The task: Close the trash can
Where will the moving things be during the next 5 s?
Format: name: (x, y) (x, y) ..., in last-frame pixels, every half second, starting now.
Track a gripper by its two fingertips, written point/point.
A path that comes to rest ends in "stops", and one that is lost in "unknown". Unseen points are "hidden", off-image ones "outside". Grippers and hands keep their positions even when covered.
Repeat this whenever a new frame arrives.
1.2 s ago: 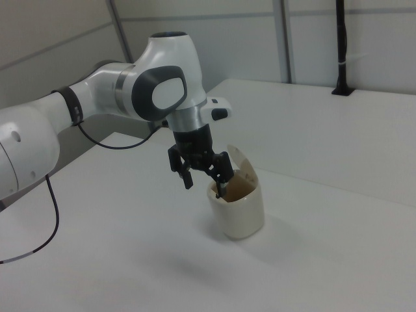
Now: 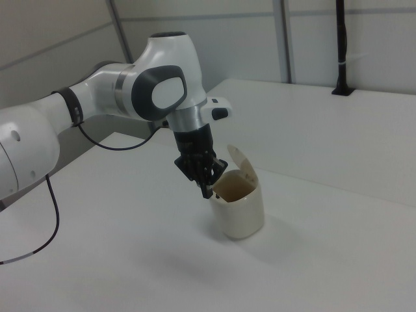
white trash can lid: (242, 164) (242, 164) (242, 164) (242, 164) (242, 164) (240, 172) (236, 181) (235, 185) stops
gripper: (210, 196)/(210, 196) (216, 163)/(216, 163) (237, 136)/(237, 136) (239, 138)/(239, 138) (240, 144)/(239, 144) (234, 157)/(234, 157) (225, 183)/(225, 183) (217, 194)/(217, 194) (218, 195)/(217, 195) (219, 192)/(218, 192) (214, 181)/(213, 181)

